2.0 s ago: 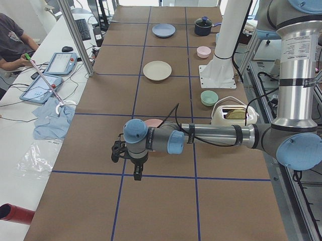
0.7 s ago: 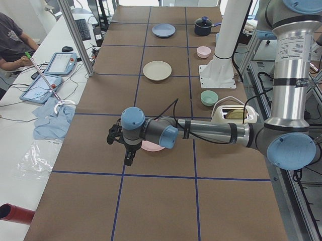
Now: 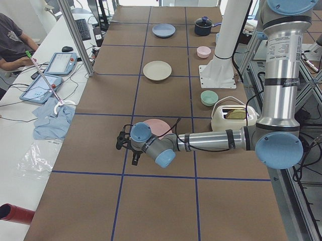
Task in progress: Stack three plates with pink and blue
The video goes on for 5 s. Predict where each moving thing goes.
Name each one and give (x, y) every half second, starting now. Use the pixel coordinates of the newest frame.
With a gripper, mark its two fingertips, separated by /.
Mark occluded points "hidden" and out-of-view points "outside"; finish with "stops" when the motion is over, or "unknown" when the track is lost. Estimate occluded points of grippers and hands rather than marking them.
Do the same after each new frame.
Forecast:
pink plate: (154, 135) (154, 135) (154, 132) (154, 128) (151, 119) (146, 100) (145, 84) (152, 73) (154, 70) (156, 69) (158, 67)
robot's left gripper: (135, 161)/(140, 145) (149, 154)/(150, 140) (151, 152)/(151, 144) (152, 147)/(152, 146) (150, 138)/(150, 137) (142, 117)/(142, 116) (144, 95)/(144, 94) (153, 83)/(153, 83) (157, 81)/(157, 81) (158, 82)/(157, 81) (162, 78)/(162, 78)
robot's right gripper: (157, 1)/outside (157, 1)/outside (156, 1)/outside (156, 1)/outside (156, 2)/outside (156, 8)/(155, 4) (157, 17)/(158, 14) (160, 24)/(160, 20) (161, 25)/(161, 22) (161, 25)/(161, 25) (161, 25)/(161, 25)

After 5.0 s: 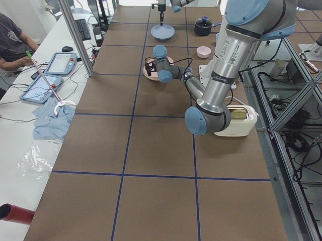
blue plate: (163, 32) (161, 29) (160, 27) (158, 28) (154, 30) (151, 44) (152, 56) (158, 64) (157, 68) stops
robot's left gripper: (162, 78)/(162, 77) (162, 75)/(161, 75) (159, 77)/(159, 76) (159, 79)/(157, 73) (156, 82)/(154, 71) (148, 90)/(149, 79) (143, 98)/(146, 87) (142, 102)/(144, 90) (142, 102)/(144, 91) (141, 106)/(143, 95) (129, 125)/(136, 114)
robot's right gripper: (161, 25)/(161, 25) (160, 24)/(160, 24) (159, 23)/(159, 23) (158, 22)/(158, 22) (154, 25)/(155, 25) (152, 40)/(152, 39) (154, 50)/(154, 50) (159, 56)/(159, 56) (158, 57)/(158, 56) (149, 45)/(151, 42) (148, 27)/(147, 24)

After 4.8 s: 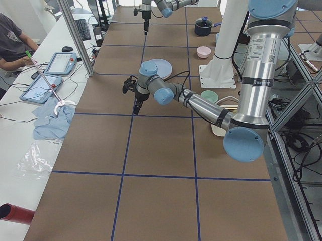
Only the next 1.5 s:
robot's left gripper: (136, 114)/(141, 103) (124, 141)/(133, 129) (122, 166)/(132, 152) (126, 180)/(135, 165)
robot's right gripper: (146, 35)/(147, 32) (151, 19)/(149, 15) (157, 10)/(155, 6) (158, 6)/(156, 1)

